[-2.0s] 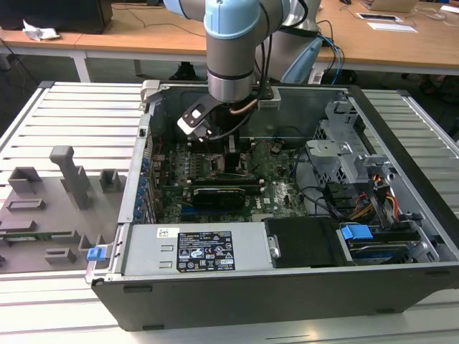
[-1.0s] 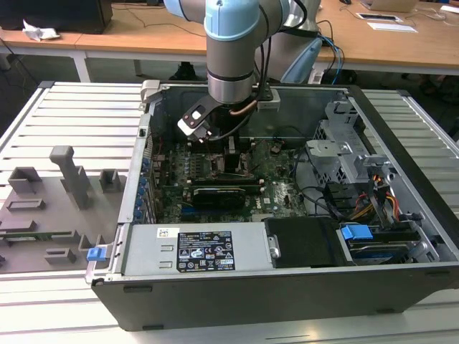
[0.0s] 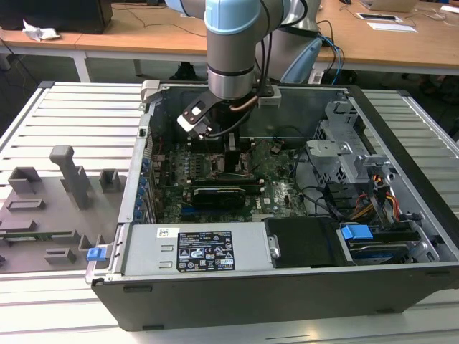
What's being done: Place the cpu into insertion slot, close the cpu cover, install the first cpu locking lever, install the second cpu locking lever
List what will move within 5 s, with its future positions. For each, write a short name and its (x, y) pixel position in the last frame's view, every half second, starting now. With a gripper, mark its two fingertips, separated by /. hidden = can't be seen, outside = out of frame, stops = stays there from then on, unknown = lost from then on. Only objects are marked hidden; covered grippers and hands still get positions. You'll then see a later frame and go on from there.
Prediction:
gripper: (230, 172)/(228, 156) (230, 167)/(229, 162) (230, 164)/(229, 164) (230, 164)/(230, 164) (230, 163)/(230, 163) (230, 161)/(230, 160) (232, 157)/(232, 157) (232, 154)/(232, 154) (234, 154)/(234, 154) (235, 147)/(235, 147) (238, 147)/(238, 147)

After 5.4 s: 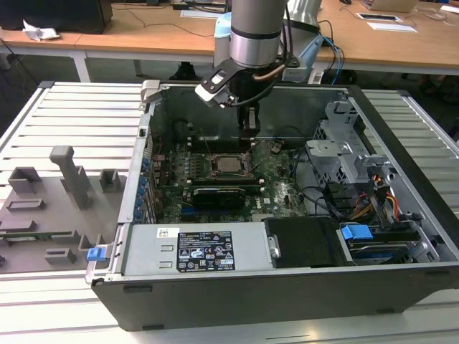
gripper: (245, 147)/(245, 147) (251, 146)/(251, 146) (258, 145)/(257, 145) (263, 145)/(263, 144) (266, 145)/(266, 144) (270, 144)/(269, 144) (274, 144)/(274, 144) (276, 146)/(276, 146) (275, 148)/(275, 148) (269, 148)/(269, 148) (265, 148)/(265, 148)

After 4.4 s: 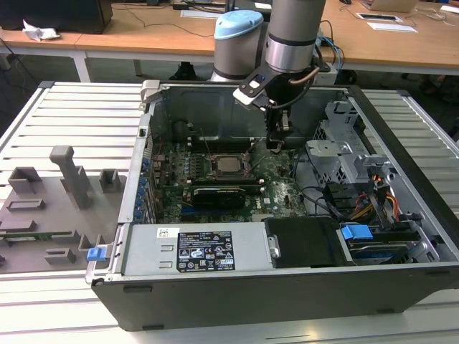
metal CPU cover: (255, 156) (251, 154) (248, 153) (246, 153) (245, 153) (245, 153) (240, 156) (234, 161) (229, 164) stops
gripper: (270, 148)/(270, 148) (267, 148)/(266, 148) (262, 149)/(262, 148) (259, 149)/(258, 148) (257, 149)/(257, 149) (256, 149)/(256, 149) (252, 150)/(252, 149) (248, 150)/(248, 150) (239, 150)/(239, 150) (234, 150)/(234, 150) (232, 150)/(232, 150)

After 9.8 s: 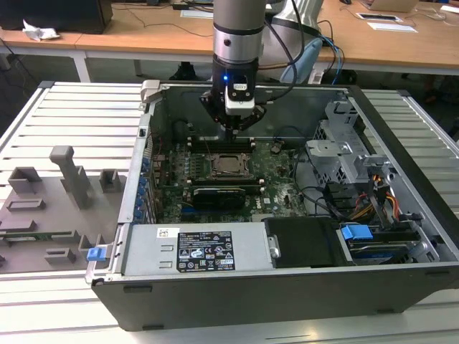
gripper: (230, 142)/(230, 142) (230, 143)/(230, 143) (230, 143)/(229, 143) (229, 143)/(229, 143) (218, 143)/(218, 143) (208, 144)/(208, 144) (201, 144)/(201, 144) (198, 143)/(198, 143) (197, 141)/(196, 141) (197, 139)/(197, 139) (202, 138)/(201, 138)

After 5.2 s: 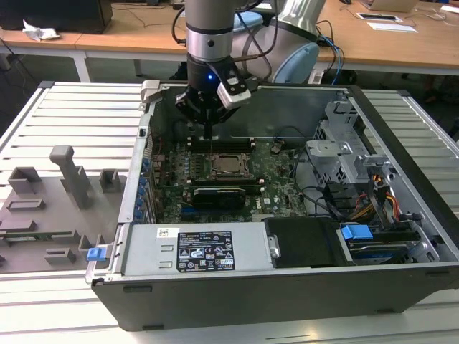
metal CPU locking lever: (212, 141) (218, 144) (222, 145) (222, 145) (223, 146) (224, 147) (224, 148) (225, 149) stops
gripper: (208, 138)/(208, 138) (219, 139)/(219, 139) (220, 139)/(220, 139) (222, 140)/(222, 140) (224, 141)/(224, 141) (226, 142)/(226, 142) (228, 143)/(228, 143) (230, 144)/(230, 144) (232, 145)/(232, 145) stops

